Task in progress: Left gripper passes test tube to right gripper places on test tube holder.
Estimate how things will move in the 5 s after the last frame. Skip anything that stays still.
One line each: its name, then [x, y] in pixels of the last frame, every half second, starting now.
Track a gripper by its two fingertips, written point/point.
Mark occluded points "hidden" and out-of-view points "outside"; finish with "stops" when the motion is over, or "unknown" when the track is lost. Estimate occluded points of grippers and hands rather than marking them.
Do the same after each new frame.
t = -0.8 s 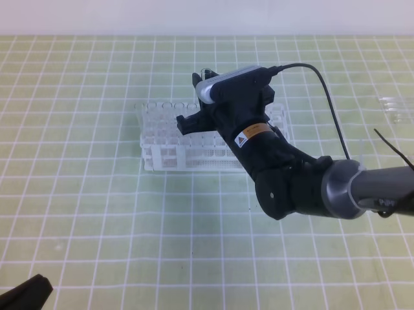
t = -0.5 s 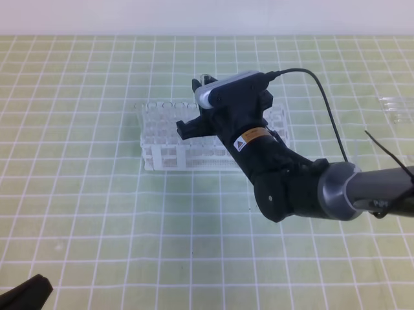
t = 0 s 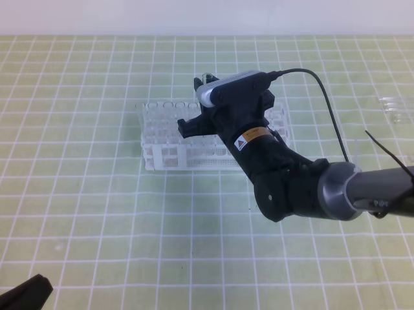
clear glass test tube: [208, 106] [207, 108] [209, 120] [210, 129] stops
left gripper: [40, 276]/[49, 284] [40, 276]/[49, 284] [40, 276]/[49, 284] [40, 276]/[49, 284] [40, 276]/[49, 284] [38, 281]/[48, 288] [38, 286]/[47, 293] stops
right gripper: [197, 79]/[212, 76] [195, 80]/[213, 74] [199, 78]/[218, 72] [200, 75]/[220, 69] [192, 70]/[213, 63] [192, 49]/[213, 46] [235, 43]/[247, 38] [313, 133]/[321, 125] [334, 165]/[342, 156] outside outside

